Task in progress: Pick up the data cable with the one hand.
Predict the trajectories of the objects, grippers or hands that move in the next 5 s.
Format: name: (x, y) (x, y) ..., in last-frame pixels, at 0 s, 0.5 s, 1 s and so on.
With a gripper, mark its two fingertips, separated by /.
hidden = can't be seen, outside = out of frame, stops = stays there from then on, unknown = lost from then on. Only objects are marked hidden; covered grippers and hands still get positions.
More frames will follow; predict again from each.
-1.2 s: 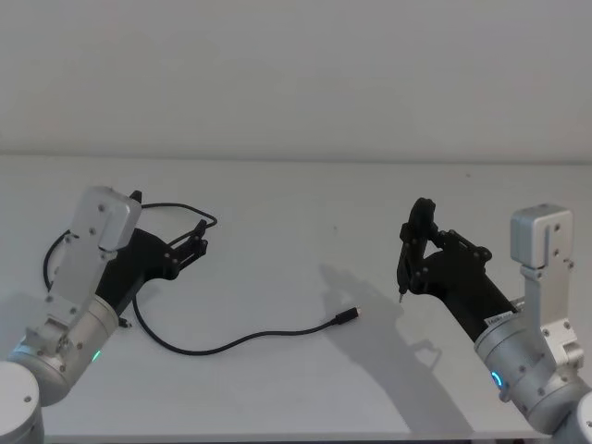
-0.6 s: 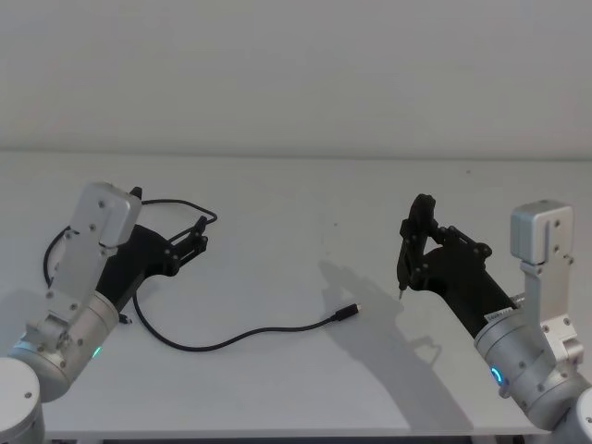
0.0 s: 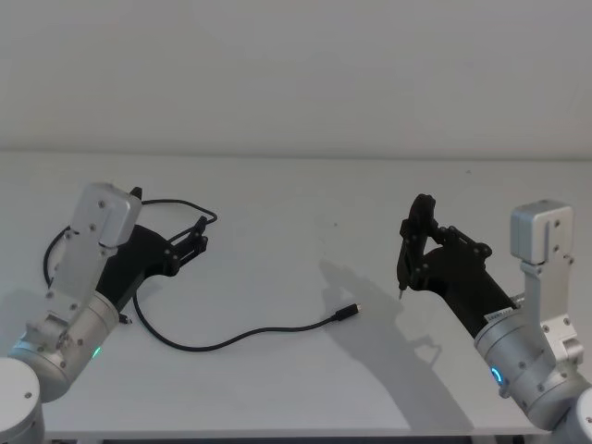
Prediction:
robot's left gripper: (139, 191)/(201, 221) (141, 191)/(202, 222) (152, 203)/(208, 242) (157, 225)/(199, 276) (176, 253)/(202, 312) (198, 269)/(219, 326) (215, 274)/(239, 325) (229, 277)/(253, 327) (241, 284)/(264, 334) (247, 290)/(269, 340) (252, 300)/(268, 336)

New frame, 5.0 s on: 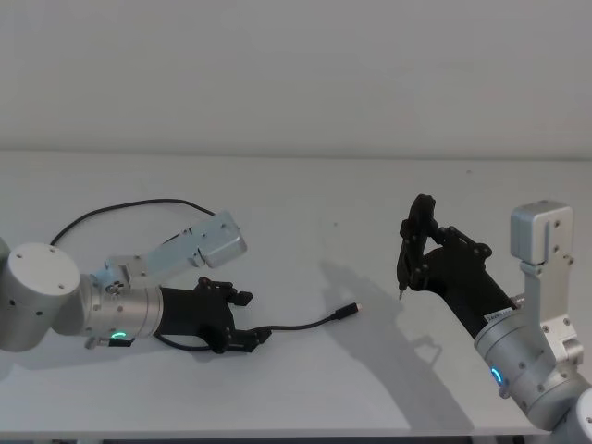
black data cable: (164, 277) (162, 272) (162, 267) (162, 263) (166, 259) stops
black test pen: (413, 245) (413, 245) (419, 230) (422, 215) (415, 197) (407, 184) (401, 179) (395, 178) (389, 176) (384, 175) (384, 175)
robot's left gripper: (252, 300)/(268, 336) (256, 312)/(261, 324) (256, 316)/(258, 319) (262, 292)/(263, 296) (265, 279)/(266, 283) (266, 275)/(267, 279) stops
robot's right gripper: (406, 224)/(422, 219) (406, 224)/(422, 219) (406, 223)/(423, 218) (415, 195)/(433, 190) (410, 174)/(428, 170) (403, 160)/(420, 157) (397, 156)/(413, 152) (387, 151)/(403, 147) (382, 150)/(397, 146) stops

